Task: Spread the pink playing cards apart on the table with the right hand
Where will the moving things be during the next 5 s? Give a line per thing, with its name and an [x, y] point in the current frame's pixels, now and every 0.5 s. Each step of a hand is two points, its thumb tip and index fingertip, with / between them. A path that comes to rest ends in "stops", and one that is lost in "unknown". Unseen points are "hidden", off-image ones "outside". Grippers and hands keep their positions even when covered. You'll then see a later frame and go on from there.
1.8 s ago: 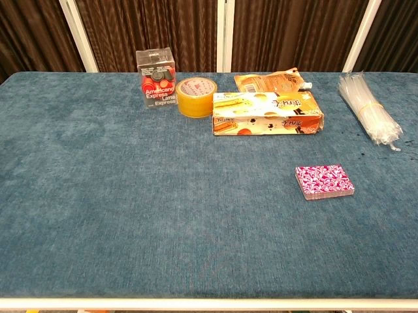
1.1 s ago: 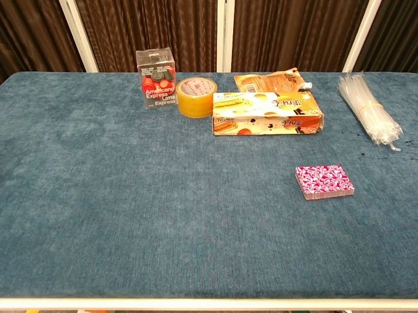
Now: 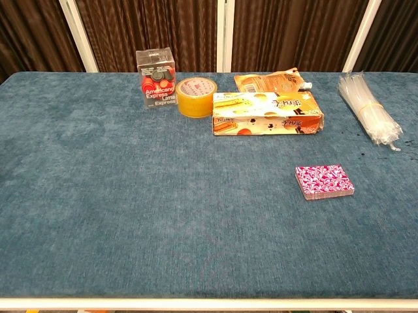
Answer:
packet of pink patterned playing cards: [325, 179] [325, 179] [325, 179] [325, 179] [325, 179] [325, 179] [325, 180] [323, 175] [298, 162] [249, 154] [243, 160]
silver and black robot hand: outside [358, 188]/[325, 143] [345, 194]/[312, 151] [335, 197]/[303, 158] [333, 198]/[304, 160] [330, 198]/[305, 164] [329, 196]/[308, 167] [328, 190]/[307, 161] [302, 177]/[282, 148] [255, 170]/[235, 141] [249, 174]/[230, 148]

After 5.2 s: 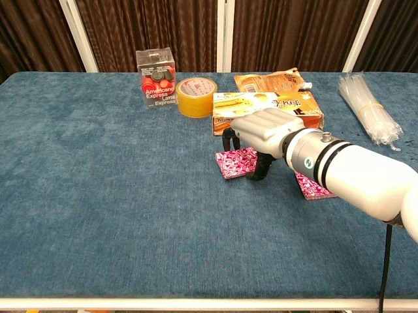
silver and black robot hand: [247, 175]/[227, 151] [256, 168]/[227, 130] [333, 180]/[298, 134] [339, 194]/[305, 151] [335, 197]/[304, 159] [333, 196]/[304, 161] [331, 198]/[306, 166] [331, 197]/[309, 169] [330, 197]/[309, 169] [329, 195]/[308, 166] [328, 192]/[308, 163]

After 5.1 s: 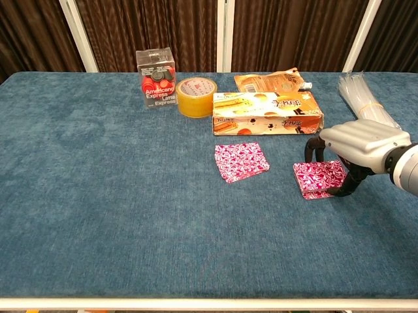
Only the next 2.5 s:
packet of pink patterned playing cards: [321, 176] [297, 180] [271, 206] [267, 218] stops
silver and black robot hand: [328, 191]/[308, 162] [304, 196]/[282, 165] [280, 222]/[255, 191] [278, 234]/[249, 202] [294, 218]/[255, 173] [351, 183]/[314, 127]

